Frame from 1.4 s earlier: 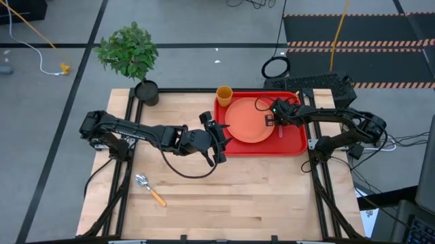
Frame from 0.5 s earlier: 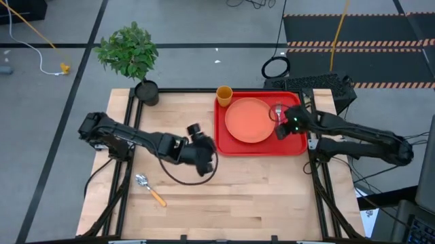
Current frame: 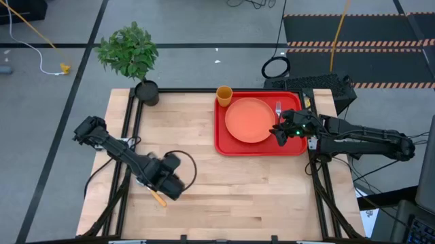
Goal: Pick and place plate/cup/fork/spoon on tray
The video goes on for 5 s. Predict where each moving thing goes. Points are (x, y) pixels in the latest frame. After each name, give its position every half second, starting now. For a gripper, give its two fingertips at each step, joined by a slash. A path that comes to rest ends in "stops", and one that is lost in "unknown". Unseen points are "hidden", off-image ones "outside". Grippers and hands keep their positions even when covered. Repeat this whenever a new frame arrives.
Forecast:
spoon with orange handle: (151, 190) hidden hidden hidden hidden (171, 170) (187, 154) (205, 140) (222, 135) (227, 140) (228, 141)
robot's left gripper: (167, 167)/(174, 175) (149, 185)/(155, 186) (146, 190)/(153, 190) (147, 190)/(153, 189) (153, 185)/(158, 185) (165, 168)/(167, 169) (179, 157)/(180, 158) (206, 137)/(207, 138) (223, 134)/(223, 135) (229, 141)/(229, 143) (229, 142)/(230, 144)
robot's right gripper: (270, 129)/(273, 126) (265, 134)/(267, 130) (266, 128)/(266, 123) (266, 123)/(266, 118) (265, 123)/(266, 118) (265, 126)/(266, 122) (258, 136)/(259, 131) (240, 148)/(240, 142) (227, 153)/(228, 145) stops

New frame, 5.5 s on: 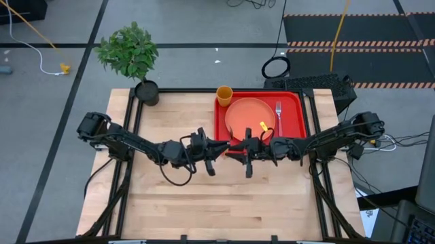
spoon with orange handle: (228, 142) (228, 144) (228, 143) (228, 143) (229, 145) (230, 150) (233, 162) (233, 167) (232, 166) (231, 165) (232, 161)
robot's left gripper: (229, 143)/(230, 144) (229, 144)/(230, 146) (229, 145)/(230, 146) (229, 144)/(230, 146) (229, 145)/(230, 149) (226, 144)/(229, 154) (228, 153)/(226, 165) (229, 152)/(224, 167) (229, 154)/(225, 166) (230, 158)/(228, 166) (230, 156)/(230, 157)
robot's right gripper: (225, 152)/(225, 149) (225, 152)/(225, 149) (226, 153)/(226, 147) (226, 153)/(225, 149) (225, 153)/(225, 150) (228, 155)/(228, 152) (233, 169)/(232, 166) (234, 173)/(233, 170) (234, 170)/(233, 168) (233, 169)/(232, 166) (232, 165)/(231, 162)

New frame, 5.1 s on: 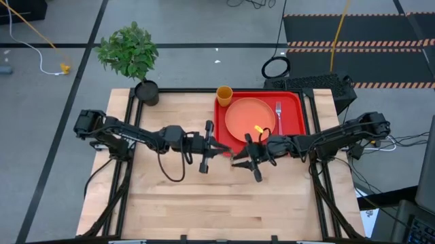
spoon with orange handle: (232, 159) (233, 141) (234, 132) (234, 129) (238, 124) (239, 123) (246, 119) (258, 115) (277, 115) (282, 115) (287, 119)
robot's left gripper: (231, 152)/(231, 152) (230, 132)/(230, 132) (221, 118)/(221, 118) (218, 114)/(218, 114) (227, 113)/(227, 113) (227, 113)/(227, 113) (221, 113)/(227, 117) (200, 103)/(210, 112) stops
robot's right gripper: (231, 163)/(231, 158) (234, 139)/(238, 131) (238, 130)/(245, 122) (232, 130)/(240, 122) (234, 121)/(240, 116) (235, 119)/(237, 118) (236, 121)/(237, 119) (254, 115)/(256, 114) (277, 117)/(279, 116) (280, 113)/(282, 113) (286, 119)/(288, 118)

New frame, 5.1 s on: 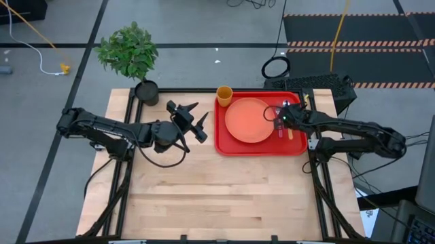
robot's left gripper: (199, 102)/(208, 112) (199, 102)/(209, 112) (199, 102)/(209, 111) (200, 102)/(209, 111) (200, 102)/(209, 111) (200, 102)/(209, 111) (201, 104)/(209, 115) (196, 117)/(203, 127) (193, 138)/(195, 141) (197, 145)/(198, 146) (196, 146)/(197, 147)
robot's right gripper: (286, 118)/(288, 118) (288, 117)/(289, 117) (286, 117)/(287, 117) (286, 116)/(288, 116) (286, 116)/(289, 116) (285, 112)/(288, 112) (273, 117)/(275, 115) (262, 134)/(263, 132) (261, 141)/(261, 141) (263, 155)/(263, 155) (268, 164)/(268, 164)

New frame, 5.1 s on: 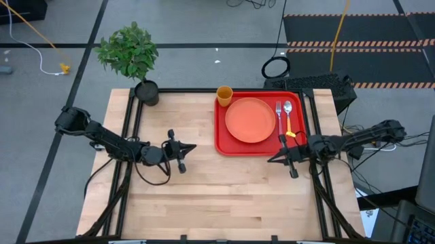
robot's left gripper: (197, 146)/(197, 147) (197, 146)/(197, 147) (197, 146)/(197, 147) (197, 146)/(197, 147) (187, 151)/(187, 151) (183, 152)/(183, 153) (171, 138)/(171, 138) (172, 133)/(172, 133) (169, 134)/(169, 134) (171, 141)/(171, 141) (171, 141)/(170, 143)
robot's right gripper: (268, 162)/(268, 162) (270, 153)/(270, 153) (273, 150)/(273, 150) stops

